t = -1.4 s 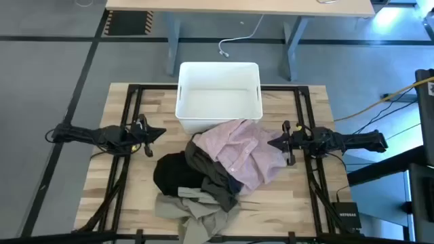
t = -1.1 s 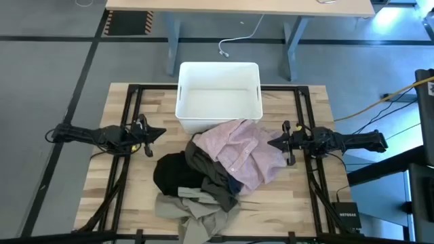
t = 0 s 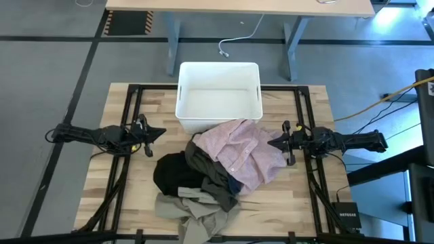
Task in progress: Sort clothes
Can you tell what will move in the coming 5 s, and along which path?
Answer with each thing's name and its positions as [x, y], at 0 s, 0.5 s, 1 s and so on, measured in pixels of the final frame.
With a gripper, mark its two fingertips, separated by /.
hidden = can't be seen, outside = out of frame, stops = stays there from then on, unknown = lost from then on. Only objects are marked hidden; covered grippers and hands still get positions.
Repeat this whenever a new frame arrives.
pink shirt: [243, 152] [243, 152] [243, 152] [243, 152] [243, 152] [243, 152] [243, 152] [241, 152] [237, 145] [232, 117] [225, 75]
robot's left gripper: [166, 130]/[166, 130] [166, 130]/[166, 130] [166, 130]/[166, 130] [166, 130]/[166, 130] [162, 123]/[162, 124] stops
robot's right gripper: [267, 143]/[267, 143] [267, 143]/[267, 143] [267, 143]/[267, 143] [268, 143]/[268, 142] [272, 139]/[272, 138] [262, 129]/[262, 126] [250, 157]/[246, 143] [244, 157]/[239, 146] [240, 148]/[240, 146] [244, 105]/[245, 104] [239, 50]/[239, 49]

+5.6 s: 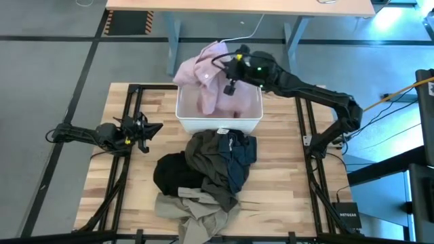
pink shirt: [217, 81] [214, 85] [213, 87] [216, 95] stops
navy blue garment: [237, 159] [237, 159] [237, 159] [237, 159] [237, 159] [237, 159] [237, 158] [237, 156] [238, 154] [232, 121] [225, 82]
robot's left gripper: [162, 124]/[162, 124] [162, 124]/[162, 124] [162, 124]/[162, 124] [163, 125]/[163, 125] [163, 125]/[163, 125] [165, 132]/[165, 132] stops
robot's right gripper: [217, 65]/[218, 64] [215, 72]/[215, 71] [215, 79]/[217, 74] [223, 86]/[226, 74] [225, 129]/[223, 116] [233, 171]/[231, 159] [229, 191]/[227, 178] [228, 167]/[229, 156] [231, 156]/[231, 155] [232, 123]/[232, 123] [234, 56]/[234, 56]

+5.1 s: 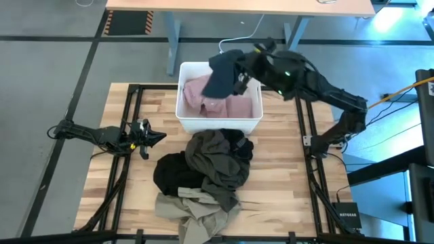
navy blue garment: [223, 74] [221, 88] [220, 96] [219, 96] [216, 104] [215, 104] [215, 104] [215, 104] [215, 104] [215, 104] hidden
dark gray garment: [216, 167] [216, 167] [216, 167] [216, 167] [216, 167] [216, 167] [216, 167] [215, 166] [214, 165] [213, 162] [210, 146]
robot's right gripper: [233, 54]/[233, 54] [216, 78]/[217, 77] [218, 90]/[220, 87] [217, 82]/[224, 71] [219, 144]/[219, 129] [227, 178]/[226, 164] [221, 188]/[220, 175] [218, 186]/[216, 174] [217, 173]/[217, 168] [218, 170]/[218, 168] [214, 150]/[214, 148]

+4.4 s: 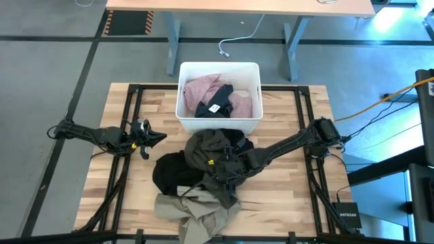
dark gray garment: [214, 165] [210, 149] [207, 133] [222, 65] [219, 86] [218, 102] stops
robot's right gripper: [218, 170]/[218, 168] [215, 157]/[216, 155] [212, 104]/[213, 101] [238, 18]/[240, 16] [225, 54]/[226, 52] [221, 85]/[223, 81] [221, 85]/[228, 73] [225, 104]/[230, 90] [231, 144]/[233, 130] [228, 158]/[230, 145] [224, 149]/[230, 139]

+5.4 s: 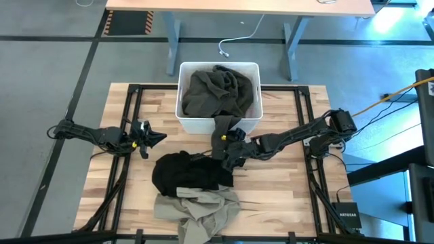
robot's right gripper: [218, 152]/[223, 142] [213, 138]/[214, 138] [217, 89]/[217, 88] [228, 84]/[231, 81] [235, 86]/[245, 74] [234, 138]/[239, 123] [235, 149]/[242, 136] [229, 142]/[235, 133] [226, 124]/[226, 124] [230, 83]/[230, 83] [231, 83]/[236, 78]

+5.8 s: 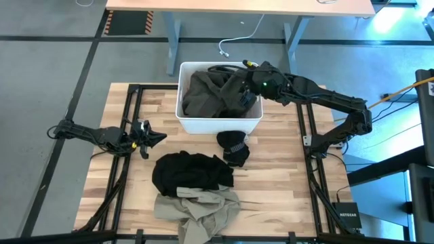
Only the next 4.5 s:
robot's right gripper: [235, 84]/[244, 74] [231, 90]/[239, 78] [227, 95]/[235, 82] [226, 116]/[231, 101] [235, 90]/[243, 77] [228, 108]/[232, 93] [238, 152]/[240, 138] [235, 159]/[238, 146] [232, 153]/[236, 141] [234, 155]/[237, 144]

